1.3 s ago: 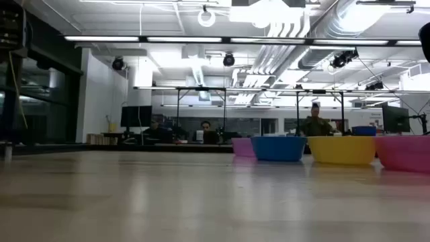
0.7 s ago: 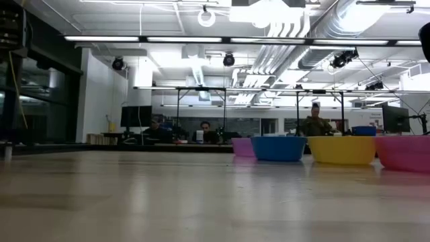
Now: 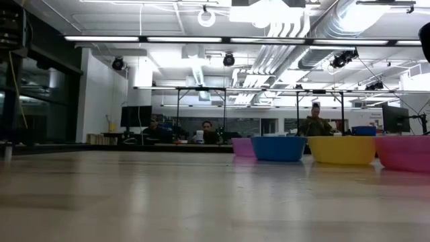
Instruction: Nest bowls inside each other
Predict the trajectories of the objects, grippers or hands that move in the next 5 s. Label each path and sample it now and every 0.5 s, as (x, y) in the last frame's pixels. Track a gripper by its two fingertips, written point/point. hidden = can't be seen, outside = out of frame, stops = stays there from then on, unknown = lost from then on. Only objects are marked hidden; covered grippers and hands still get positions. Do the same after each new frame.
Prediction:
robot's left gripper: outside outside outside outside (52, 36)/(22, 21) (88, 44)/(76, 32) (88, 44)/(76, 33) (88, 44)/(76, 33) (88, 49)/(76, 38) (91, 52)/(83, 41) (95, 37)/(87, 26)
robot's right gripper: outside outside outside outside outside outside outside outside outside outside (360, 20)/(355, 27)

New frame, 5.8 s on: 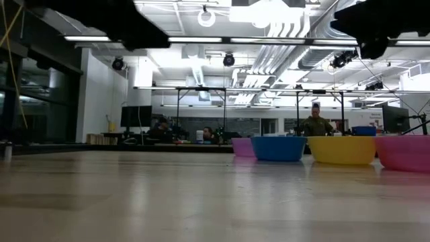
translucent purple bowl: (253, 147) (253, 147) (253, 147) (253, 147) (253, 147) (252, 147) (251, 147) (250, 147) (249, 146) (247, 138) (244, 130)
robot's left gripper: (174, 41)/(172, 36) (184, 49)/(180, 44) (195, 76)/(193, 72) (199, 77)/(199, 72) (196, 83)/(196, 79) stops
robot's right gripper: (331, 18)/(328, 24) (305, 41)/(305, 45) (277, 74)/(279, 77) (265, 112)/(269, 114) (271, 127)/(275, 127) (272, 131)/(276, 132) (267, 139)/(271, 140) (267, 139)/(269, 139) (266, 142)/(267, 142) (263, 145)/(263, 145) (257, 136)/(257, 136)

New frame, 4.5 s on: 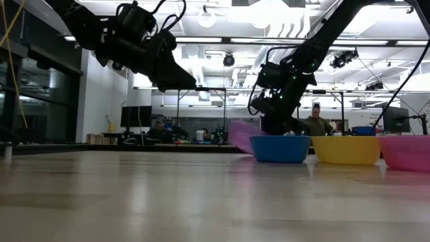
translucent purple bowl: (247, 138) (244, 130) (241, 123) (238, 115) (231, 110) (225, 102) (218, 89) (218, 86) (217, 81) (213, 81) (207, 83)
robot's left gripper: (196, 84)/(196, 80) (196, 85)/(195, 80) (195, 81)/(192, 77) (202, 66)/(197, 68) (207, 80)/(200, 82) (206, 79)/(196, 83) (201, 83)/(191, 86) (197, 81)/(194, 82) (194, 78)/(194, 78) (193, 79)/(193, 79) (190, 81)/(190, 81)
robot's right gripper: (263, 145)/(263, 145) (257, 136)/(257, 136) (253, 116)/(253, 116) (247, 113)/(247, 113) (239, 109)/(239, 109) (233, 105)/(233, 105) (226, 88)/(226, 88) (231, 91)/(231, 91) (224, 85)/(224, 85) (223, 84)/(224, 86) (223, 77)/(225, 83)

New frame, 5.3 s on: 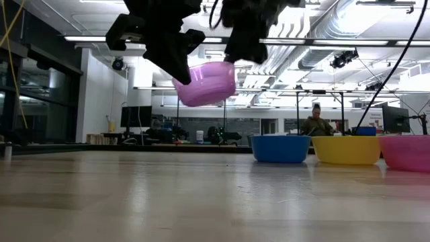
translucent purple bowl: (205, 84) (193, 91) (114, 71) (51, 55) hidden hidden hidden hidden hidden hidden hidden
robot's left gripper: (189, 81)/(189, 81) (177, 88)/(177, 88) (118, 79)/(118, 79) outside outside stops
robot's right gripper: (226, 53)/(228, 60) (262, 51)/(263, 57) (276, 54)/(277, 58) (268, 48)/(270, 52) (256, 46)/(259, 51) (247, 38)/(251, 44) (243, 30)/(248, 37) (246, 24)/(250, 32) (250, 10)/(255, 20) (256, 1)/(260, 12) outside/(261, 10)

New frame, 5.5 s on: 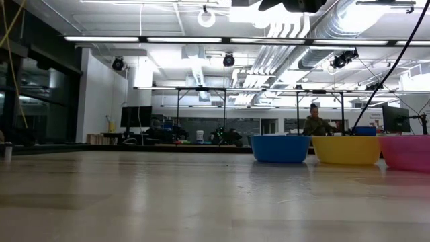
robot's left gripper: outside outside outside outside (29, 55)/outside (104, 20)/(89, 18) (133, 57)/(123, 56) (151, 85)/(143, 83) (156, 90)/(148, 89) (160, 88)/(152, 87) (159, 88)/(151, 87)
robot's right gripper: outside/(261, 10) outside/(261, 10) outside/(261, 10) outside/(261, 10) (287, 23)/(292, 30) (319, 53)/(321, 56) (296, 96)/(298, 96) (283, 104)/(287, 106) (295, 127)/(299, 128) (295, 133)/(298, 134) (293, 140)/(297, 141)

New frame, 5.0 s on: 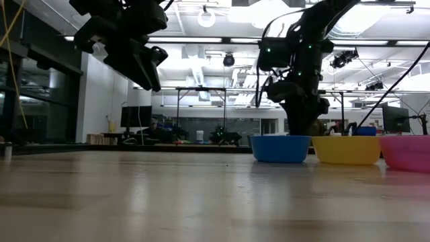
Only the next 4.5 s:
blue bowl: (281, 149) (280, 149) (279, 149) (281, 149) (279, 149) (269, 144) (260, 132) (257, 125) (255, 117) (255, 111)
robot's left gripper: (159, 88)/(151, 87) (159, 88)/(151, 87) (159, 88)/(151, 87) (159, 88)/(151, 87) (159, 88)/(151, 87) (157, 84)/(148, 81) (172, 65)/(161, 65) (197, 81)/(186, 82) (218, 84)/(206, 88) (226, 85)/(215, 90)
robot's right gripper: (293, 140)/(297, 141) (291, 144)/(295, 145) (291, 144)/(295, 145) (293, 144)/(293, 144) (292, 144)/(292, 144) (281, 139)/(281, 139) (272, 131)/(272, 131) (269, 125)/(269, 125) (266, 121)/(266, 121) (265, 118)/(265, 119)

